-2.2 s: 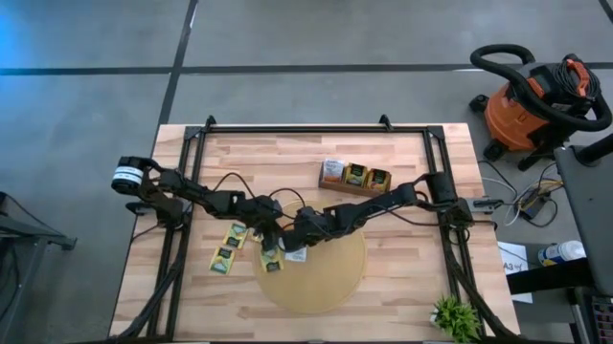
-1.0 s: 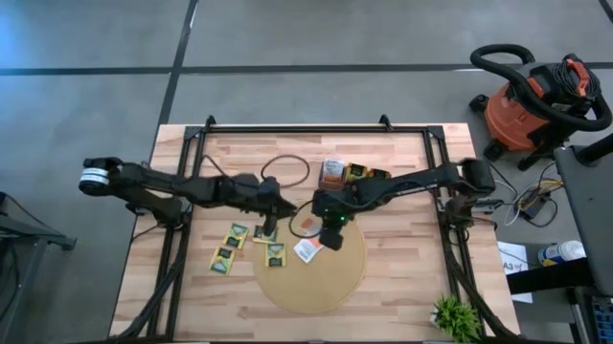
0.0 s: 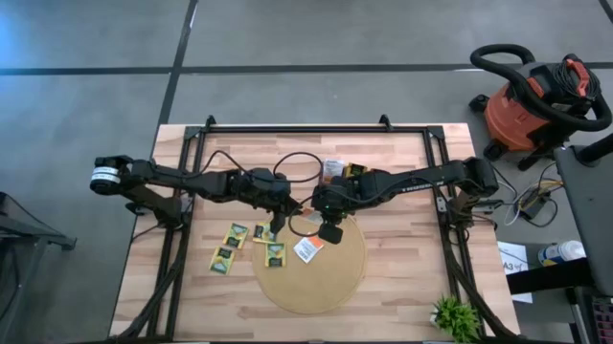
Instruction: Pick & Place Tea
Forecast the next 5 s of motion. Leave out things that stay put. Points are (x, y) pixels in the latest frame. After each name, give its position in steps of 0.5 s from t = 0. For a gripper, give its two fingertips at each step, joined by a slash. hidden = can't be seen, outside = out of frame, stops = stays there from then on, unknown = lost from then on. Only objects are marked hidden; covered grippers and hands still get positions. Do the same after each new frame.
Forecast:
white and orange tea packet: (314, 216) (314, 216) (314, 216) (314, 216) (310, 197) (307, 182) (313, 181) (318, 181) (319, 180) (322, 177) (334, 175)
robot's left gripper: (302, 209)/(302, 213) (302, 211)/(303, 219) (305, 214)/(306, 217) (307, 215)/(307, 215) (304, 202)/(304, 203) (296, 181)/(296, 181) (301, 182)/(301, 182) (310, 182)/(310, 182) (311, 181)/(310, 181) (311, 184)/(312, 185) (308, 189)/(310, 192)
robot's right gripper: (322, 215)/(322, 215) (322, 215)/(322, 215) (322, 215)/(322, 215) (320, 214)/(320, 213) (338, 188)/(343, 182) (326, 181)/(330, 177) (321, 177)/(325, 172) (319, 180)/(323, 176) (322, 180)/(324, 178) (325, 178)/(325, 178) (344, 178)/(344, 178)

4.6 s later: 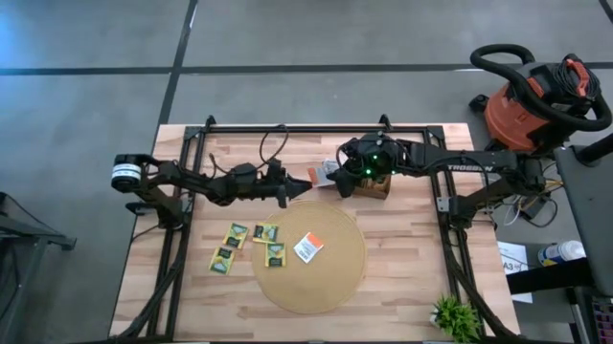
white and orange tea packet: (324, 176) (336, 174) (338, 168) (335, 167) (332, 172) (333, 172) (333, 171) (333, 171) (333, 171) hidden hidden
robot's right gripper: (327, 177)/(327, 177) (346, 177)/(346, 177) (349, 166)/(349, 166) (345, 156)/(345, 156) (353, 157)/(353, 157) (355, 157)/(355, 157) (360, 151)/(360, 151) (345, 160)/(345, 160) (339, 167)/(339, 167) stops

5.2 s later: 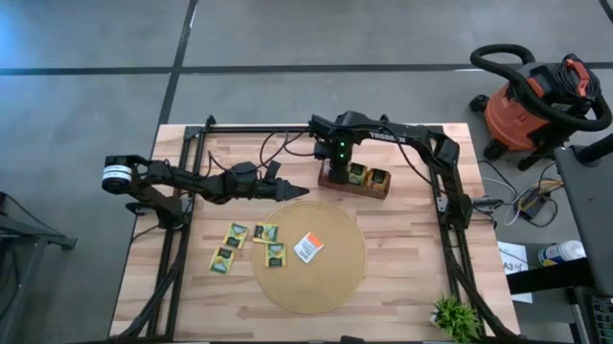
robot's left gripper: (308, 191)/(309, 191) (308, 191)/(309, 191) (308, 191)/(309, 191) (308, 191)/(309, 192) (308, 191)/(309, 192) (308, 190)/(309, 191) (308, 191)/(309, 191) (307, 195)/(309, 195) (297, 208)/(299, 211) stops
robot's right gripper: (336, 170)/(336, 170) (335, 171)/(335, 168) (334, 172)/(335, 166) (336, 169)/(336, 164) (340, 162)/(341, 157) (340, 164)/(341, 160) (333, 187)/(333, 182) (331, 197)/(332, 193) (327, 208)/(328, 205) (327, 225)/(329, 222) (324, 235)/(325, 232)

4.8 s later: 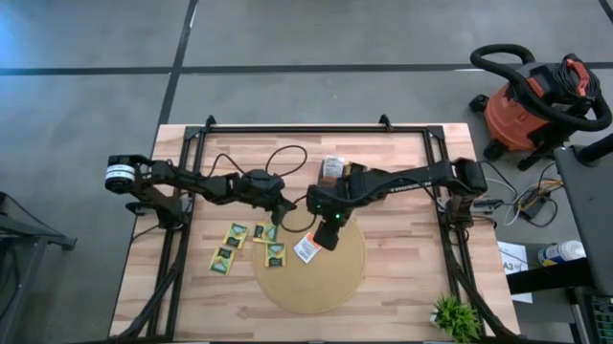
yellow and green tea packet: (265, 233) (265, 233) (265, 233) (265, 233) (265, 233) (262, 235) hidden hidden hidden hidden (253, 243)
robot's left gripper: (296, 208)/(297, 208) (298, 210)/(298, 210) (305, 224)/(305, 224) (296, 238)/(296, 238) (288, 237)/(288, 237) (289, 235)/(289, 235) (289, 235)/(289, 235) (288, 235)/(288, 235) (290, 241)/(293, 242) (287, 243)/(292, 245) (293, 250)/(296, 251)
robot's right gripper: (323, 234)/(324, 231) (329, 238)/(330, 235) (329, 245)/(330, 241) (315, 251)/(315, 248) (316, 251)/(317, 249) (314, 255)/(315, 253) (310, 250)/(311, 249) stops

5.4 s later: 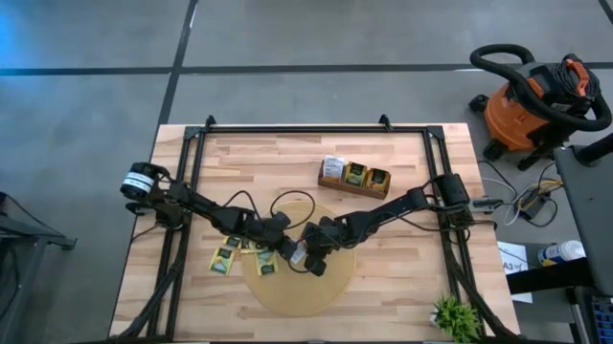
white and orange tea packet: (301, 251) (295, 250) hidden hidden hidden hidden (287, 236) (294, 232) (302, 229) (306, 226) (308, 224)
robot's left gripper: (297, 249)/(297, 249) (298, 248)/(298, 248) (285, 241)/(285, 241) (279, 227)/(279, 227) (279, 228)/(279, 228) (282, 234)/(282, 234) (279, 238)/(279, 238) (290, 233)/(290, 233) (299, 230)/(299, 230) (305, 228)/(305, 229) (302, 224)/(303, 230)
robot's right gripper: (307, 253)/(308, 251) (306, 252)/(307, 250) (307, 241)/(308, 239) (307, 229)/(307, 226) (311, 221)/(312, 218) (311, 222)/(312, 220) (309, 228)/(309, 223) (306, 234)/(306, 223) (307, 234)/(307, 223) (309, 229)/(309, 227) (313, 229)/(313, 229)

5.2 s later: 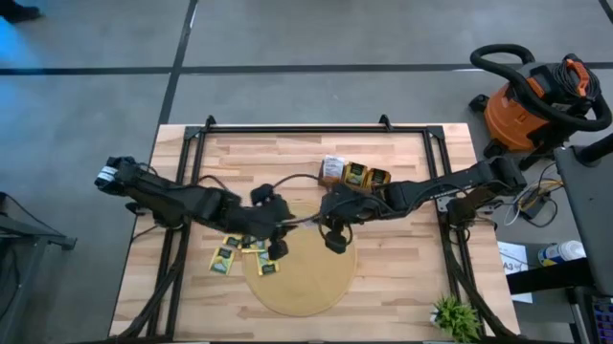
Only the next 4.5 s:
white and orange tea packet: (309, 224) (299, 194) (292, 175) (292, 176) (293, 176) (294, 175) (301, 184) (315, 203) (324, 207) (327, 205)
robot's left gripper: (295, 218)/(298, 226) (264, 192)/(269, 197) (259, 180)/(260, 185) (283, 182)/(283, 188) (292, 181)/(292, 186) (294, 181)/(294, 181) (299, 187)/(299, 187) (310, 206)/(310, 206) (323, 208)/(323, 208) (325, 206)/(325, 206)
robot's right gripper: (313, 221)/(313, 221) (302, 183)/(302, 183) (297, 175)/(297, 175) (297, 175)/(297, 174) (297, 176)/(297, 176) (297, 178)/(297, 178) (308, 189)/(310, 182) (341, 200)/(342, 189) (336, 205)/(336, 193) (333, 211)/(332, 201)

